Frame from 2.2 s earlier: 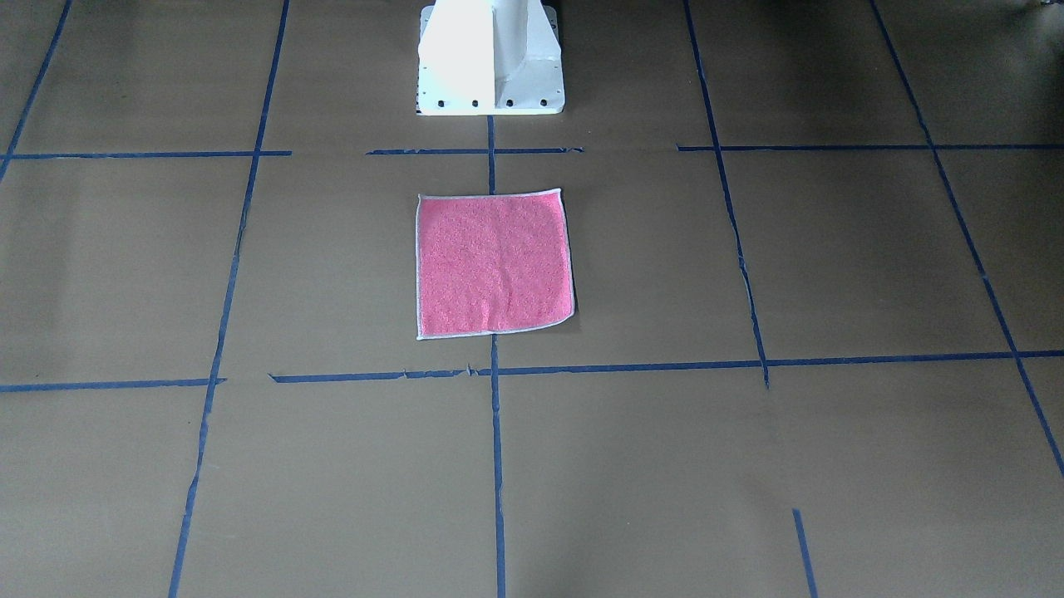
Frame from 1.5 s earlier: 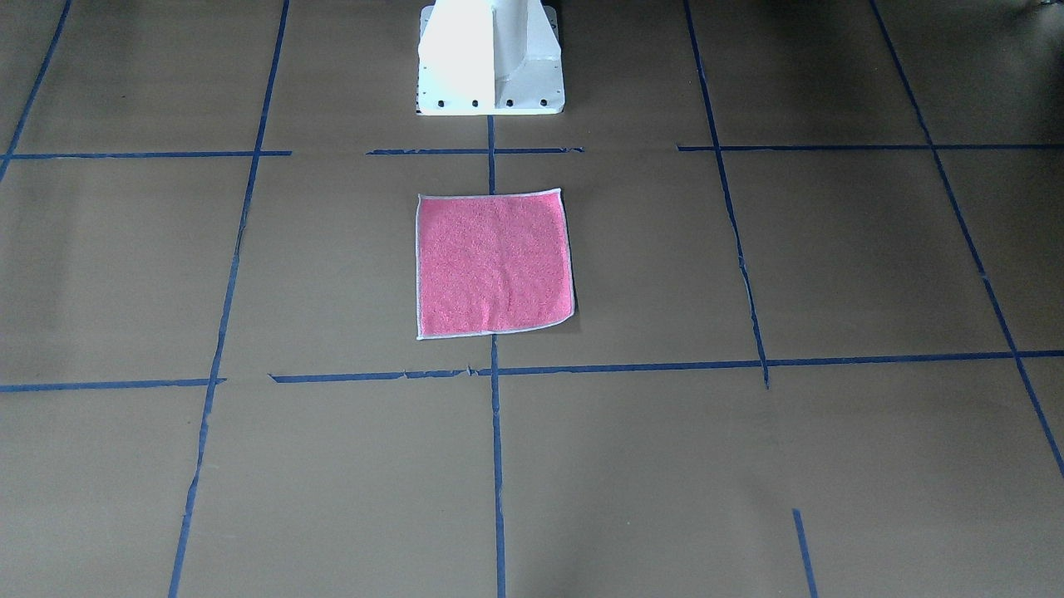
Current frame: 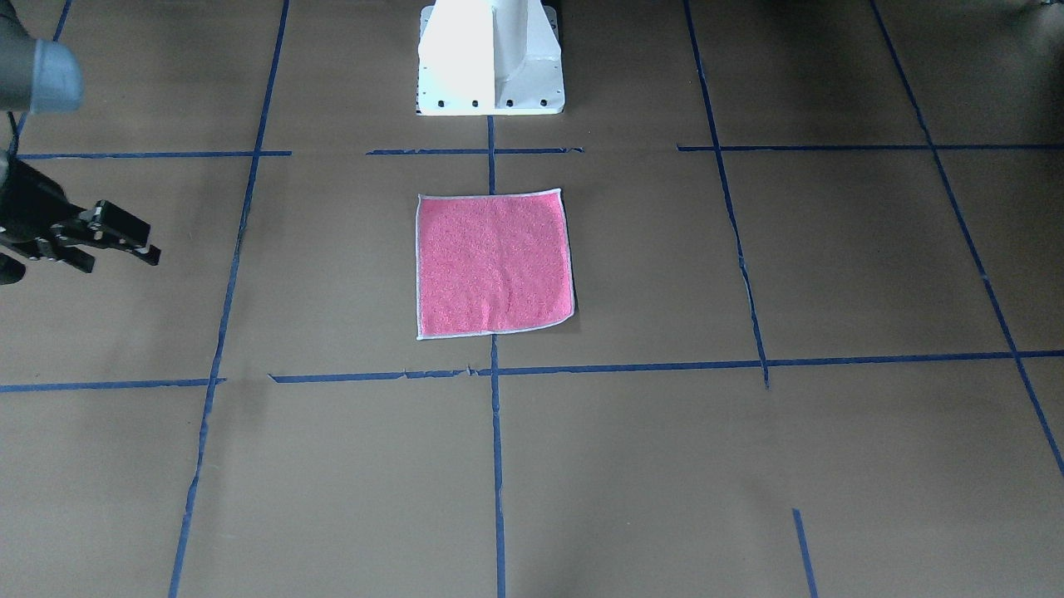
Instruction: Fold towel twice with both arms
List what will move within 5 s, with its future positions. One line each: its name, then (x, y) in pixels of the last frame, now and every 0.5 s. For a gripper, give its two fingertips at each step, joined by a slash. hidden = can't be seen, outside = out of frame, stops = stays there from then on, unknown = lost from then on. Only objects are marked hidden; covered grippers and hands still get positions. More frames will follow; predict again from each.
robot's left gripper: outside outside/(1062, 174) outside/(1022, 191) outside/(1016, 193) outside/(1011, 191) outside/(1011, 190) outside/(1011, 190) outside/(1009, 190) (1028, 216)/(975, 211) (887, 227)/(842, 231) (695, 215)/(652, 230)
robot's right gripper: (156, 260)/(94, 267) (343, 218)/(287, 216) (430, 200)/(380, 192) (439, 207)/(396, 197) (434, 214)/(413, 209) (429, 209)/(415, 206) (435, 206)/(413, 200) (433, 202)/(419, 198) (423, 197)/(422, 197) (418, 191)/(418, 191) (419, 188)/(419, 188)

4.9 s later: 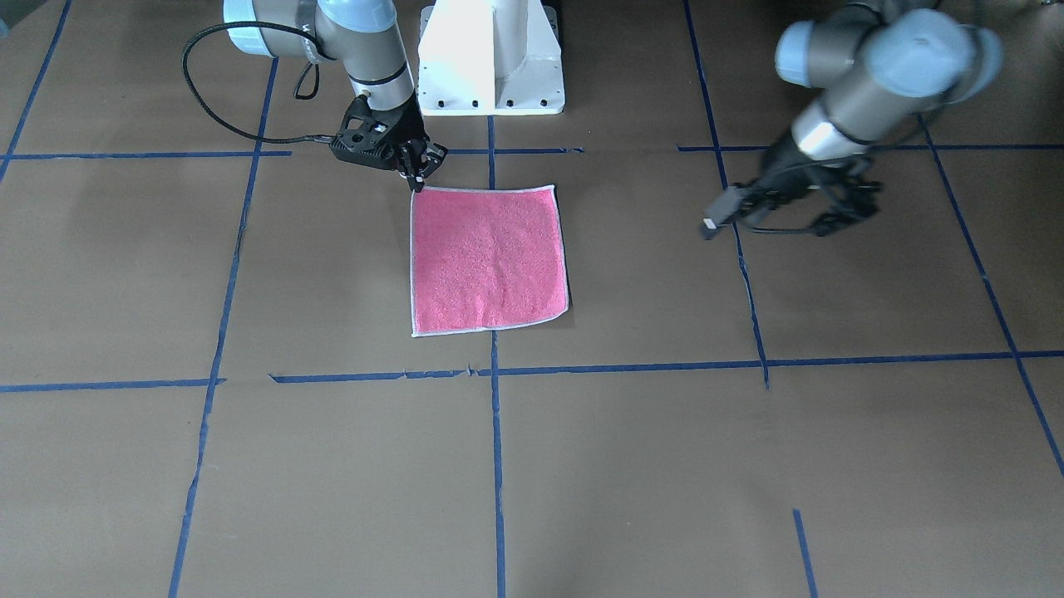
pink and grey towel: (487, 259) (487, 259) (487, 259) (487, 259) (486, 259) (486, 259) (485, 258) (484, 256) (486, 274) (489, 293) (490, 296)
robot's left gripper: (743, 220)/(702, 233) (609, 192)/(567, 208) (580, 179)/(541, 194) (570, 188)/(534, 202) (561, 190)/(537, 199) (554, 191)/(540, 196) (543, 186)/(542, 187) (542, 188)/(542, 188) (550, 238)/(550, 238) (555, 271)/(555, 271) (568, 281)/(557, 287)
robot's right gripper: (419, 189)/(419, 189) (420, 187)/(420, 187) (420, 188)/(420, 188) (419, 190)/(418, 190) (418, 191)/(418, 190) (418, 191)/(418, 191) (416, 191)/(416, 191) (410, 193)/(410, 193) (415, 260)/(414, 260) (420, 302)/(419, 302) (424, 318)/(422, 317)

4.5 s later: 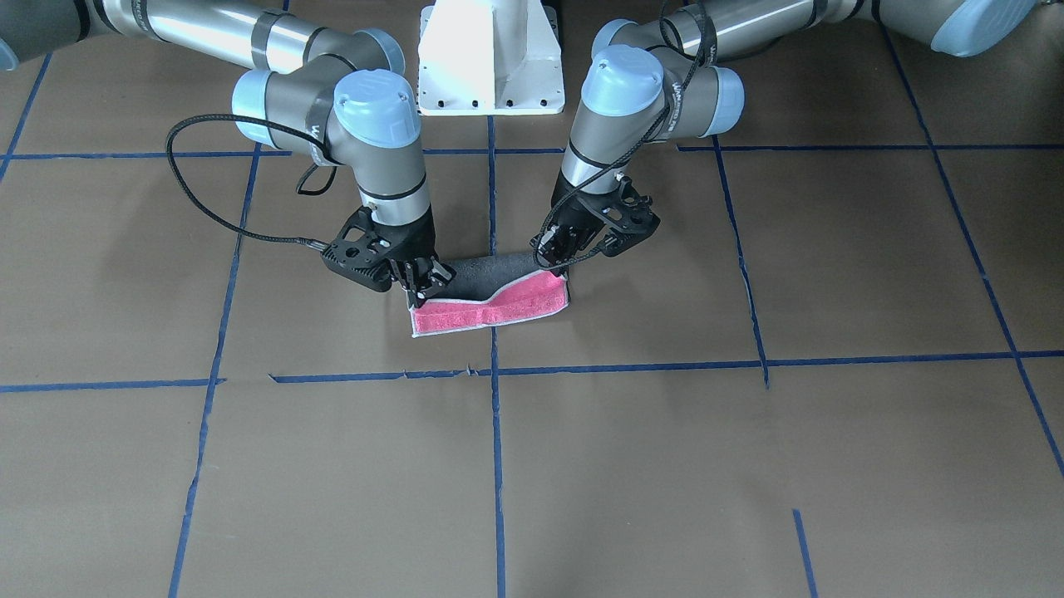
robot's left gripper: (555, 272)/(555, 272) (569, 281)/(556, 288) (578, 272)/(539, 288) (566, 253)/(536, 276) (569, 250)/(543, 276) (567, 248)/(545, 271) (560, 255)/(552, 263) (562, 253)/(561, 253) (577, 252)/(577, 252) (513, 239)/(512, 240) (471, 243)/(471, 243)
robot's right gripper: (420, 304)/(420, 304) (425, 319)/(420, 317) (440, 317)/(391, 298) (420, 312)/(367, 292) (411, 311)/(359, 291) (411, 310)/(359, 290) (411, 310)/(359, 290) (407, 311)/(354, 291) (357, 314)/(303, 295) (321, 313)/(266, 293) (308, 303)/(254, 283)

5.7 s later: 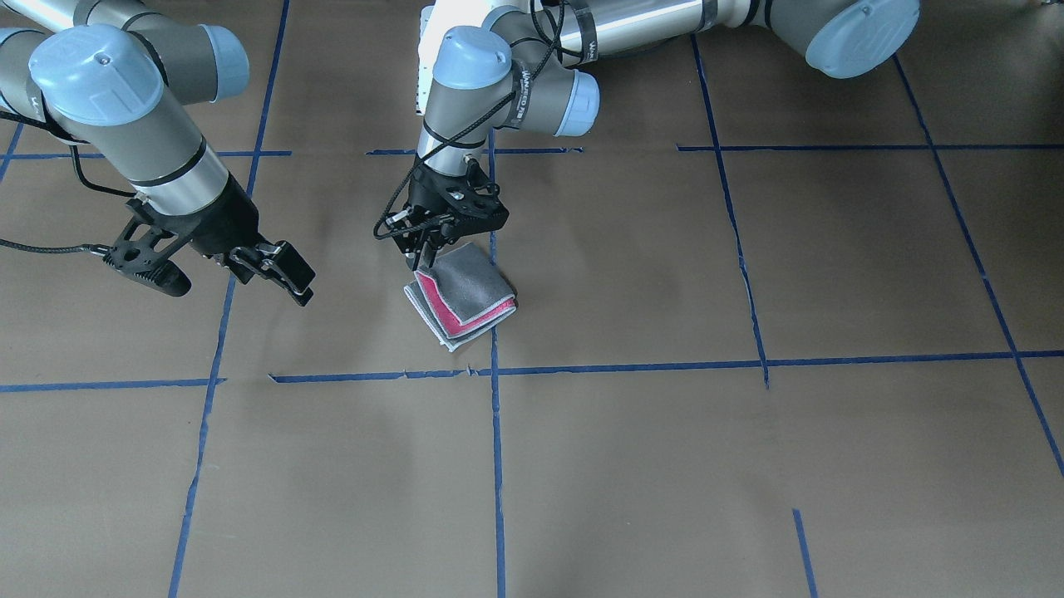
robot's left gripper: (423, 265)/(413, 267) (429, 269)/(389, 272) (541, 270)/(486, 263) (686, 274)/(632, 262) (887, 298)/(826, 282) outside/(1023, 251) outside outside outside outside outside
robot's right gripper: (305, 300)/(251, 280) (279, 298)/(225, 279) (170, 303)/(109, 292) (44, 289)/outside outside outside outside outside outside outside outside

